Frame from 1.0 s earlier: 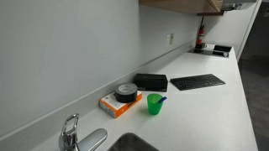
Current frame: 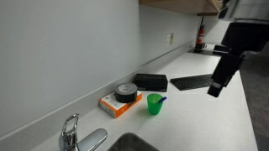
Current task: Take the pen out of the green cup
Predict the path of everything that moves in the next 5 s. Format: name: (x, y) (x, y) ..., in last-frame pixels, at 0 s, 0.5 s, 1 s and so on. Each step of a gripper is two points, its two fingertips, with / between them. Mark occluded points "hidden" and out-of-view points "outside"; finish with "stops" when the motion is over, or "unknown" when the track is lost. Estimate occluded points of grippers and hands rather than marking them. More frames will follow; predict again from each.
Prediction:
marker pen with blue cap: (158, 103) (158, 103) (158, 103) (158, 103) (158, 103) (159, 101) (161, 96) (163, 91) (163, 96) (160, 108) (157, 121)
green plastic cup: (155, 104) (155, 104) (155, 104) (155, 104) (155, 104) (155, 103) (156, 102) (157, 100) stops
black robot gripper: (213, 95)/(223, 85) (193, 93)/(206, 85) (173, 91)/(189, 85) (164, 97)/(182, 92) (163, 100)/(177, 96) (164, 97)/(172, 96) (167, 93)/(173, 92) (170, 88)/(174, 87) (168, 92)/(171, 91) (164, 103)/(165, 100) (159, 115)/(158, 110)

